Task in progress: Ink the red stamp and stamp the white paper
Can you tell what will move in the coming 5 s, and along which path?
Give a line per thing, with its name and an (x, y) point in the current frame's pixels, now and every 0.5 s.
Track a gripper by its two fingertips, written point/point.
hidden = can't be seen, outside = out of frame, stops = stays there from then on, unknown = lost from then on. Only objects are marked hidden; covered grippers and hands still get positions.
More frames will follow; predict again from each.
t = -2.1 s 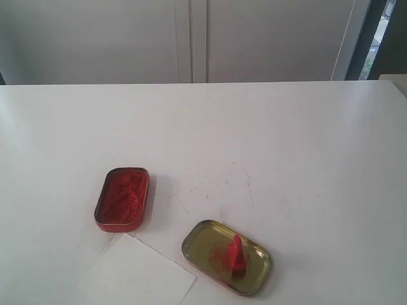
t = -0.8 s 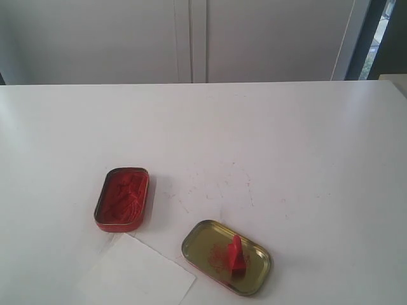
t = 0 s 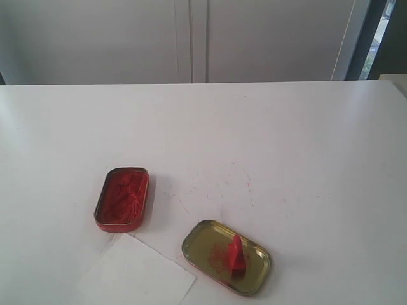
robot's right gripper: outside outside outside outside outside outside (406, 194)/outside (335, 194)/(339, 194) (265, 214)/(266, 214) (241, 229)/(242, 229) (234, 224)/(235, 224)

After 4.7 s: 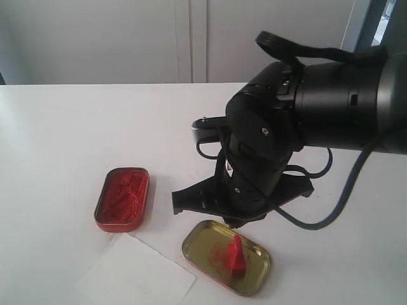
red stamp: (237, 257) (237, 257) (237, 257) (237, 257) (237, 257) (237, 257) (237, 252) (233, 234) (229, 221) (212, 194) (186, 175)
robot's right gripper: (234, 224)/(234, 224) (239, 235)/(247, 234) (233, 236)/(256, 236) (226, 254)/(249, 254) (226, 260)/(249, 259) (233, 261)/(242, 261) (233, 256)/(241, 255) (230, 236)/(238, 234) (229, 231)/(237, 228) (213, 199)/(220, 196) (187, 174)/(193, 170)

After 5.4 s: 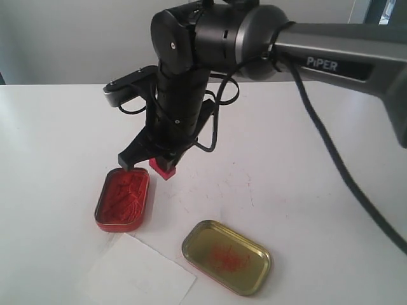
red stamp: (163, 163) (135, 163) (120, 175) (119, 191) (121, 197) (121, 200) (121, 200) (121, 200) (123, 200) (125, 194) (123, 185)
red ink pad tin: (122, 200) (122, 200) (122, 200) (122, 200) (122, 200) (122, 200) (122, 200) (122, 200) (123, 200) (125, 195) (125, 185)
robot's right gripper: (164, 169)/(170, 165) (138, 165)/(144, 161) (118, 181)/(123, 176) (122, 204)/(127, 199) (122, 198)/(128, 194) (123, 207)/(129, 202) (123, 212)/(128, 207) (126, 218)/(131, 213) (127, 208)/(132, 203) (133, 202)/(138, 197) (124, 188)/(130, 183)

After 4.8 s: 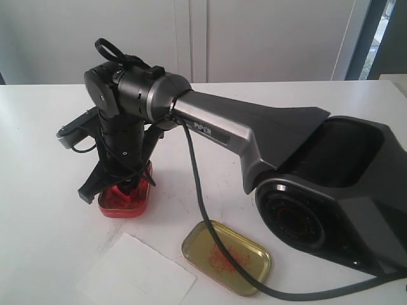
red stamp: (124, 187) (122, 180) (122, 178) (120, 178) (118, 168) (120, 210) (138, 255) (144, 272) stops
robot's right gripper: (127, 192)/(132, 187) (124, 188)/(130, 183) (124, 187)/(130, 182) (122, 185)/(127, 181) (118, 175)/(124, 170) (120, 217)/(126, 211) (145, 275)/(150, 266) (144, 279)/(149, 271) (142, 277)/(147, 269) (143, 280)/(149, 273) (147, 285)/(152, 277)

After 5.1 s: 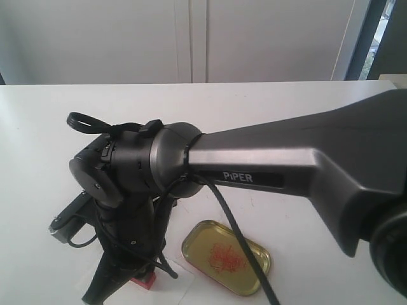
red stamp: (143, 273) (143, 273) (143, 273) (143, 273) (143, 270) (143, 268) (143, 265) (141, 262) (135, 258) (129, 258) (134, 265)
white paper sheet: (137, 280) (137, 280) (137, 280) (137, 279) (137, 278) (137, 276) (136, 274) (135, 272) (129, 269) (123, 269) (128, 276)
robot's right gripper: (147, 285)/(152, 278) (147, 287)/(152, 280) (147, 288)/(152, 281) (143, 285)/(148, 278) (144, 278)/(149, 270) (141, 272)/(147, 264) (141, 270)/(147, 262) (139, 268)/(145, 260) (134, 266)/(140, 259) (126, 264)/(133, 258) (132, 273)/(138, 268)

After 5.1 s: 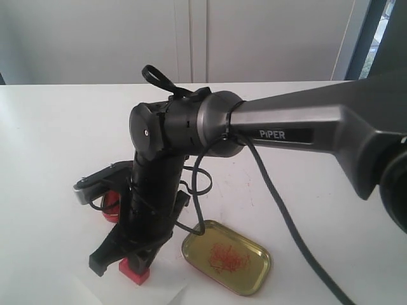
red stamp: (135, 267) (150, 259) (154, 256) (147, 236) (155, 208) (164, 179) (174, 156) (182, 168) (191, 179) (197, 182) (200, 182)
white paper sheet: (130, 277) (144, 269) (148, 266) stops
robot's right gripper: (134, 272)/(140, 267) (149, 263)/(154, 257) (154, 261)/(159, 255) (147, 242)/(152, 236) (155, 213)/(161, 210) (166, 170)/(171, 170) (172, 158)/(176, 160) (175, 175)/(179, 177) (181, 178)/(185, 180) (190, 183)/(204, 190) (216, 178)/(237, 187)

